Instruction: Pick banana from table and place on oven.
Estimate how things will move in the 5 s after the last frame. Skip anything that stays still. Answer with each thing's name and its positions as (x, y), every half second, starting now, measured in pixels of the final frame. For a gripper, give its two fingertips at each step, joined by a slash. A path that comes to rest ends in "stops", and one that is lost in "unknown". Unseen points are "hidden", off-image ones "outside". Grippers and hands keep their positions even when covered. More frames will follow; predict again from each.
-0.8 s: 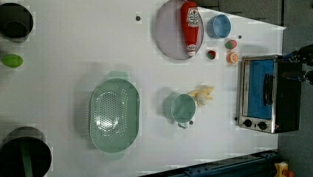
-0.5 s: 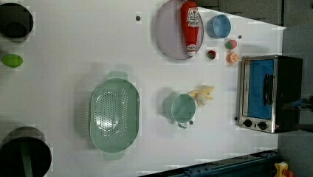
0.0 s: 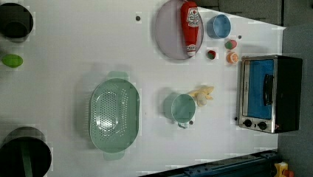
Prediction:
peeled toy banana: (202, 95) (202, 95) (202, 95) (202, 96) (201, 95) (208, 93) (251, 92) (308, 92) (306, 95) (302, 97) (295, 95)
black robot gripper: outside outside (213, 85)/(225, 100) (200, 86)/(212, 100) (195, 89)/(205, 98) (203, 88)/(210, 94) (244, 85)/(253, 91) (301, 82)/(312, 88) (299, 87)/(309, 93) (297, 90)/(307, 94) (296, 89)/(305, 92)

